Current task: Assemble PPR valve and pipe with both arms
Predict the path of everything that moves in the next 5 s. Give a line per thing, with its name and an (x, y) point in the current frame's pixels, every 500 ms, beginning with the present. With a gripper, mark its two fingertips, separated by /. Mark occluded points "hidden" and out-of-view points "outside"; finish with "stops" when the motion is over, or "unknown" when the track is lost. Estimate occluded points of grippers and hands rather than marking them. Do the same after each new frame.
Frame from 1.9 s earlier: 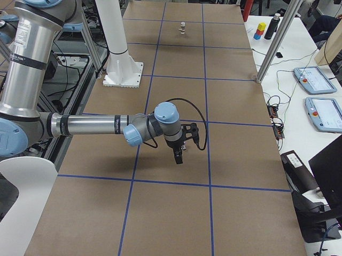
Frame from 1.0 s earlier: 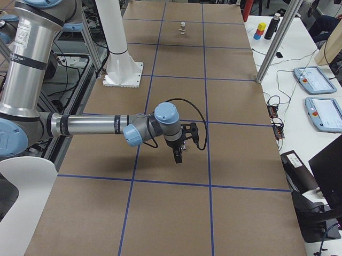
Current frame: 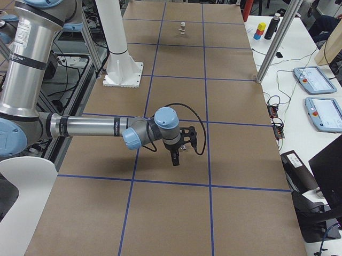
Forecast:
white PPR valve: (182, 28) (182, 28) (182, 28) (182, 28) (182, 28) (182, 28) (182, 28) (182, 28) (183, 28) (186, 36) (190, 47)
robot's left gripper: outside/(184, 2) (185, 8)/(183, 12) (183, 14)/(181, 19) (183, 18)/(181, 23) (183, 20)/(181, 25) (184, 21)/(182, 25) (185, 22)/(182, 26) (184, 24)/(183, 26) (184, 24)/(184, 26) (188, 22)/(188, 24) (192, 32)/(192, 35)
robot's right gripper: (175, 146)/(177, 163) (175, 147)/(177, 163) (175, 147)/(177, 163) (175, 147)/(177, 163) (175, 146)/(177, 163) (175, 146)/(177, 163) (175, 146)/(177, 163) (175, 146)/(177, 163) (176, 144)/(179, 160) (177, 143)/(180, 159) (177, 141)/(181, 157)

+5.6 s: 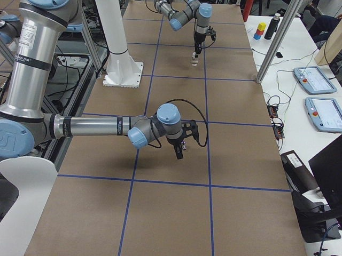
white PPR valve: (194, 59) (197, 70) (196, 73) stops
robot's left gripper: (196, 54)/(196, 57) (199, 65)/(200, 68) (197, 67)/(198, 71) (196, 69)/(197, 72) (196, 69)/(197, 72) (196, 65)/(198, 71) (190, 48)/(191, 53) (188, 30)/(187, 34) (188, 26)/(186, 31) stops
robot's right gripper: (177, 140)/(181, 156) (177, 140)/(181, 155) (177, 140)/(180, 155) (176, 139)/(180, 155) (176, 139)/(180, 155) (176, 139)/(180, 154) (177, 140)/(181, 154) (180, 133)/(184, 146) (180, 136)/(183, 149) (180, 139)/(183, 148) (181, 141)/(184, 148)

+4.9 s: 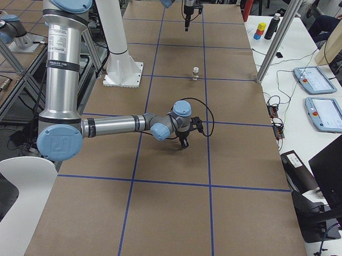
small metal pipe fitting: (183, 146) (185, 146) (188, 126) (191, 102) (194, 78) (195, 72) (195, 65) stops
robot's left gripper: (188, 26)/(186, 31) (188, 26)/(186, 31) (188, 26)/(186, 31) (188, 23)/(186, 28) (188, 15)/(186, 21) (188, 13)/(186, 18) stops
robot's right gripper: (181, 140)/(184, 148) (183, 142)/(184, 146) (186, 138)/(187, 141) (196, 107)/(197, 111) (194, 75)/(194, 78) (194, 64)/(193, 67) (195, 61)/(195, 63) stops

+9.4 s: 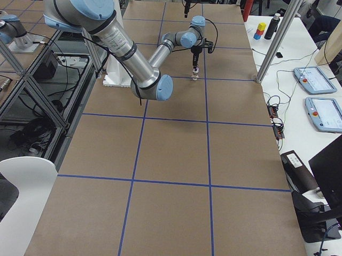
robot's left gripper: (188, 12)/(186, 17) (188, 12)/(186, 17) (188, 12)/(186, 17) (188, 12)/(186, 17) (189, 8)/(186, 14) (188, 1)/(185, 6) outside/(185, 2) outside/(184, 1) stops
robot's right gripper: (195, 64)/(195, 69) (196, 64)/(195, 68) (197, 61)/(196, 66) (197, 64)/(196, 71) (196, 86)/(196, 97) (196, 124)/(199, 139) (194, 150)/(198, 168) (196, 149)/(202, 167) (197, 148)/(201, 165) (196, 147)/(200, 164) (196, 145)/(200, 162)

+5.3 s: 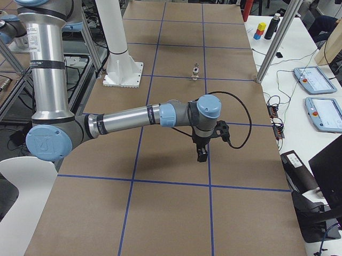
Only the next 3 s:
robot's right gripper: (195, 143)/(200, 160) (194, 142)/(199, 159) (194, 142)/(199, 159) (194, 141)/(199, 158) (195, 139)/(200, 155) (195, 137)/(200, 153) (195, 136)/(199, 153)

